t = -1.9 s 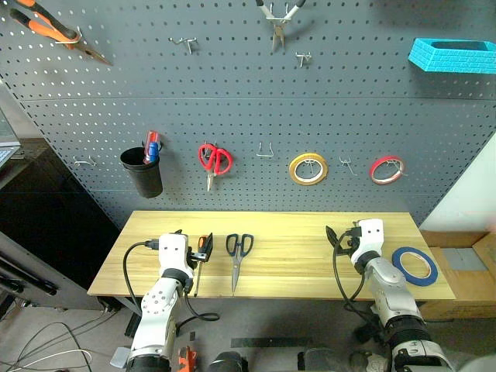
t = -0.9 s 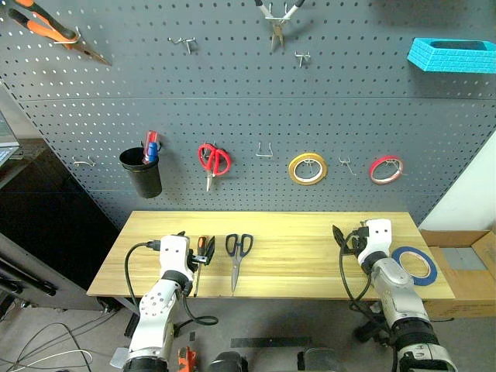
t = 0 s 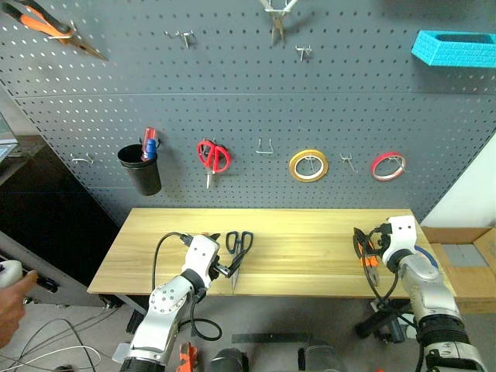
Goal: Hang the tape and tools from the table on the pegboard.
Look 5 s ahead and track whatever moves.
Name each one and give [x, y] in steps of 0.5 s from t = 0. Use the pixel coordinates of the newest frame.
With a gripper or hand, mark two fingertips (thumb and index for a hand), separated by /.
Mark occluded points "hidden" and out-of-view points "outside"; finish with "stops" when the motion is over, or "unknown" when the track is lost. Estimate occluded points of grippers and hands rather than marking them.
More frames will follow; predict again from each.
blue tape roll: [417, 265] [422, 246] [424, 242] [425, 239] [449, 218] [472, 188] [469, 146] [446, 129] [401, 127] [372, 121] [380, 124]
orange and black combination pliers: [369, 262] [375, 242] [376, 237] [377, 234] [380, 234] [381, 234] [380, 233] [379, 233] [378, 232] [376, 231] [380, 233]
blue-handled scissors: [238, 257] [236, 237] [235, 233] [235, 229] stops
orange and black screwdriver: [200, 260] [195, 240] [194, 236] [192, 232] stops
left gripper: [219, 233]/[248, 250] [274, 240]/[297, 267] [301, 251]/[324, 283] [319, 255]/[343, 291] [309, 234]/[334, 264] [304, 213]/[331, 241] [303, 195]/[333, 223] [298, 195]/[328, 222] [289, 195]/[319, 220] [286, 195]/[316, 219] [285, 196]/[314, 220]
right gripper: [354, 228]/[383, 225] [388, 228]/[415, 220] [393, 234]/[421, 226] [399, 239]/[426, 229] [422, 220]/[439, 215] [443, 192]/[452, 189] [437, 146]/[449, 146] [413, 131]/[425, 132] [369, 132]/[382, 132] [344, 129]/[357, 129] [338, 146]/[369, 144]
human hand: [2, 267]/[35, 273] [52, 254]/[97, 270] [86, 255]/[121, 276] [113, 253]/[140, 279] outside outside outside outside outside outside outside

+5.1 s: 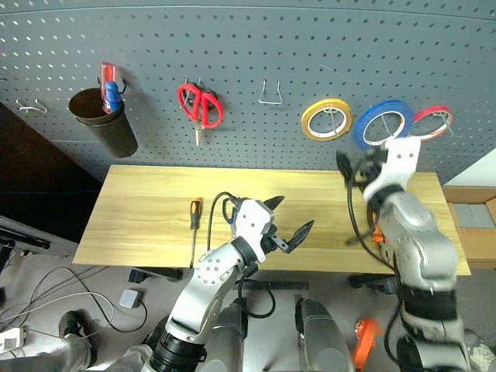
blue tape roll: [383, 125] [352, 120] [363, 120] [363, 122] [360, 125] [358, 128] [357, 143] [356, 142] [355, 139] [358, 132] [363, 126]
orange and black combination pliers: [381, 234] [368, 226] [374, 228] [368, 226] [338, 214] [308, 203] [267, 154] [257, 101] [252, 51] [250, 35] [255, 42]
left gripper: [284, 197]/[314, 220] [274, 226]/[300, 251] [276, 237]/[301, 262] [273, 234]/[300, 259] [254, 214]/[282, 236] [234, 194]/[265, 213] [199, 172]/[235, 186] [203, 170]/[239, 183] [211, 169]/[247, 182] [216, 168]/[253, 182] [219, 171]/[255, 184]
right gripper: [338, 151]/[373, 148] [349, 228]/[381, 220] [359, 221]/[384, 216] [355, 220]/[375, 214] [327, 213]/[344, 205] [298, 206]/[314, 196] [257, 165]/[275, 149] [243, 106]/[264, 90] [232, 49]/[255, 35] [229, 33]/[253, 21] [237, 44]/[260, 34]
human hand: outside outside [2, 228]/[50, 238] [9, 211]/[74, 233] outside outside outside outside outside outside outside

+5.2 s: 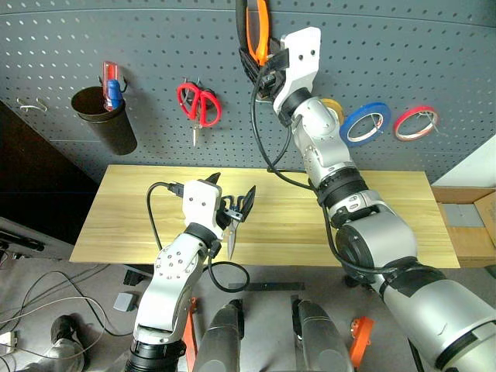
orange and black combination pliers: [257, 45] [267, 64] [270, 75] [270, 81] [267, 81] [267, 82] [270, 83] [269, 82] [271, 84] [269, 88] [269, 88]
blue-handled scissors: [233, 225] [233, 225] [233, 224] [233, 224] [232, 225] [232, 226] [235, 225] [233, 209] [218, 163] [196, 132] [195, 133]
left gripper: [220, 173]/[256, 185] [220, 173]/[256, 185] [219, 171]/[254, 183] [208, 190]/[243, 200] [198, 226]/[230, 230] [209, 229]/[238, 232] [222, 225]/[240, 227] [229, 213]/[234, 214] [214, 179]/[221, 179] [193, 152]/[203, 153] [194, 152]/[202, 153]
right gripper: [239, 49]/[262, 39] [252, 71]/[273, 62] [256, 77]/[289, 67] [262, 128]/[298, 108] [270, 217]/[294, 188] [268, 239]/[290, 210] [268, 235]/[290, 206] [267, 225]/[289, 197] [262, 198]/[286, 172] [257, 174]/[283, 148] [257, 172]/[283, 146]

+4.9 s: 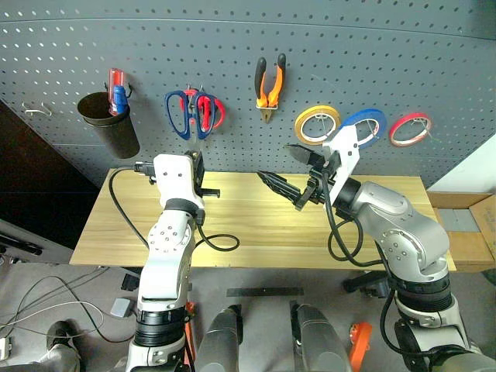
blue tape roll: [361, 129] [361, 131] [359, 132] [360, 133] [357, 132] [358, 132] [356, 131] [362, 135] [359, 146] [346, 159] [343, 157]
orange and black combination pliers: [269, 88] [268, 90] [268, 92] [271, 92] [266, 91] [267, 91] [265, 91] [273, 93] [276, 107] [269, 126] [265, 126]
blue-handled scissors: [192, 132] [201, 136] [200, 135] [206, 133] [198, 130] [198, 130] [199, 130] [204, 129] [210, 138] [212, 154] [206, 154]
orange and black screwdriver: [192, 232] [192, 232] [192, 233] [193, 232] [191, 233] [191, 233] [187, 235] [155, 193] [123, 127] [102, 63] [98, 63]
left gripper: [191, 150]/[200, 151] [196, 158]/[208, 159] [177, 177]/[206, 180] [162, 227]/[192, 230] [174, 220]/[202, 222] [181, 218]/[202, 219] [184, 218]/[193, 219] [153, 183]/[160, 184] [120, 124]/[129, 125] [98, 64]/[110, 64] [92, 62]/[105, 62]
right gripper: [257, 172]/[284, 146] [255, 174]/[281, 148] [254, 177]/[281, 150] [251, 199]/[276, 172] [251, 240]/[271, 210] [249, 240]/[267, 210] [248, 233]/[267, 203] [239, 207]/[260, 177] [225, 182]/[247, 150] [210, 164]/[235, 128] [214, 168]/[240, 133]

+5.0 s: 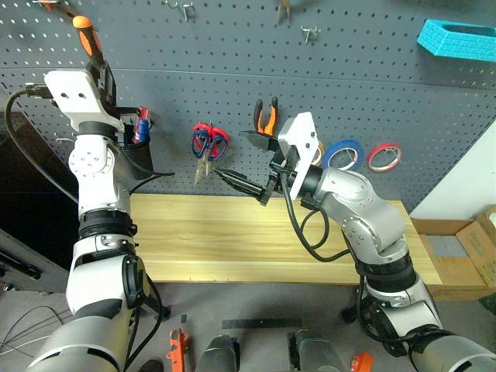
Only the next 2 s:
blue tape roll: [343, 157] [348, 143] [350, 136] [347, 140] [335, 159]
orange and black combination pliers: [265, 126] [263, 108] [260, 97] [260, 103] [257, 129]
blue-handled scissors: [206, 154] [204, 142] [198, 135] [198, 139] [202, 158]
orange and black screwdriver: [98, 63] [90, 72] [102, 112] [111, 120] [129, 143]
left gripper: [92, 62]/[105, 62] [77, 62]/[98, 64] [75, 83]/[115, 89] [109, 124]/[161, 131] [195, 209]/[224, 214]
right gripper: [214, 168]/[240, 133] [219, 173]/[248, 140] [225, 178]/[252, 146] [245, 185]/[269, 157] [297, 193]/[322, 184]

